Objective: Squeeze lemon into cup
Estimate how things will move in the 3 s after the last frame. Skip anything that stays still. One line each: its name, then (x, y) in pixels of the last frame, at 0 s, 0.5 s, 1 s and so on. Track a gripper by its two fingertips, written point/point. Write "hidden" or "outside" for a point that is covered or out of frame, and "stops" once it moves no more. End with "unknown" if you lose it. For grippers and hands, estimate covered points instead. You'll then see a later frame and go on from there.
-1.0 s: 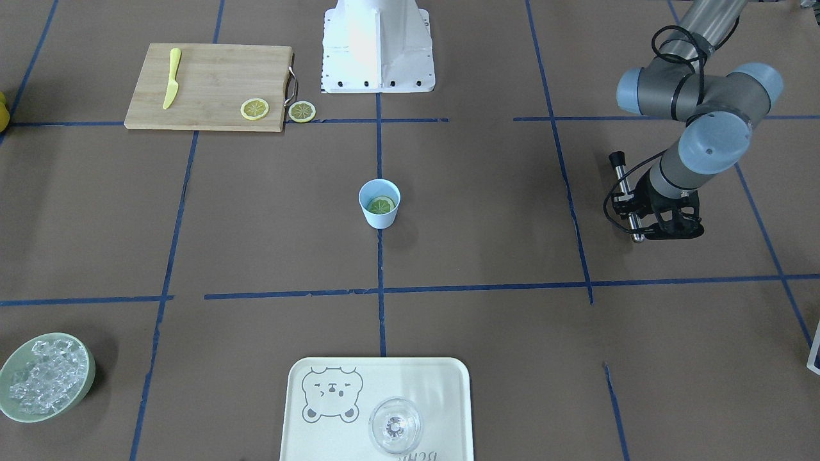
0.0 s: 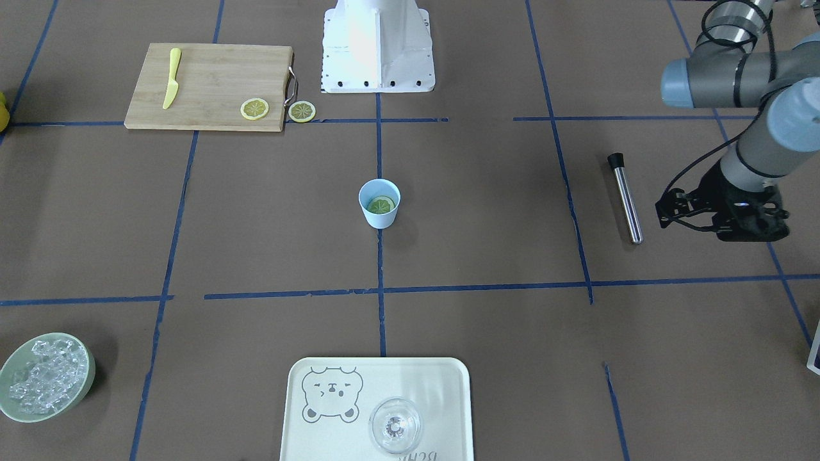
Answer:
robot's left gripper: (712, 225)/(663, 224) outside/(786, 206) outside outside stops

